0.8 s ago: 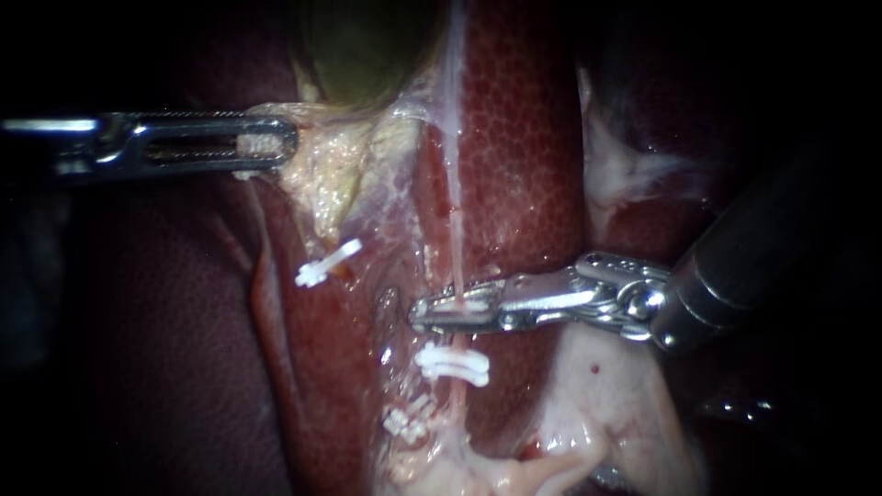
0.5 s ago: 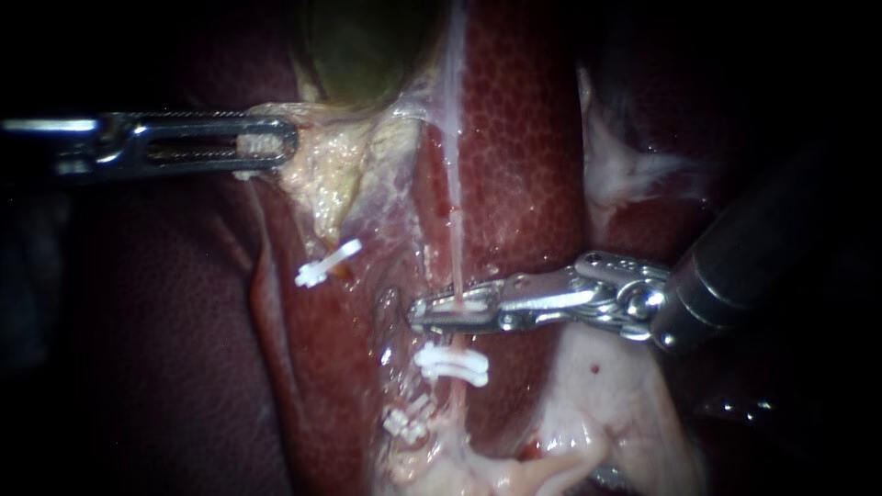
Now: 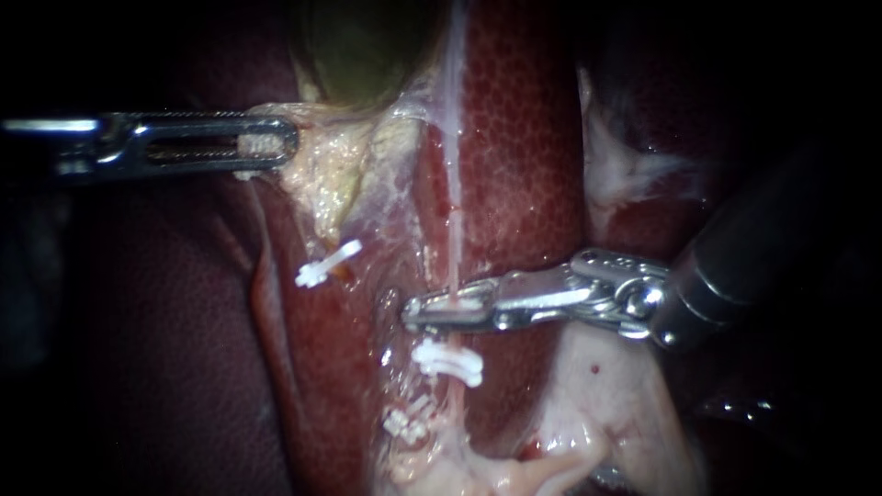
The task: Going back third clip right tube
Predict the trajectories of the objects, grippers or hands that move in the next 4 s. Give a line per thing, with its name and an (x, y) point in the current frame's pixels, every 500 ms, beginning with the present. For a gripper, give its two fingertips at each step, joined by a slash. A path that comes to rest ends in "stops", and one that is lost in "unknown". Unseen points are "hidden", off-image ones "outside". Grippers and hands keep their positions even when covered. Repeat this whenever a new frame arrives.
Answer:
white surgical clip: (328, 263) (328, 263) (328, 263) (328, 263) (328, 263) (326, 263) (330, 265) (360, 273) (390, 281)
gallbladder with yellowish neck: (353, 99) (353, 99) (353, 99) (353, 99) (353, 99) (353, 99) (355, 100) (364, 105) (373, 109)
left gripper: (299, 142)/(295, 132) (296, 143)/(292, 134) (295, 143)/(291, 134) (294, 143)/(289, 134) (295, 143)/(291, 134) (294, 144)/(290, 134) (300, 148)/(295, 138) (331, 167)/(325, 152) (362, 185)/(354, 165)
right gripper: (409, 306)/(404, 324) (413, 285)/(400, 343) (432, 277)/(425, 338) (458, 276)/(459, 340) (429, 287)/(437, 354) (486, 261)/(493, 337) (534, 239)/(541, 323) (542, 233)/(550, 320) (551, 227)/(559, 317)

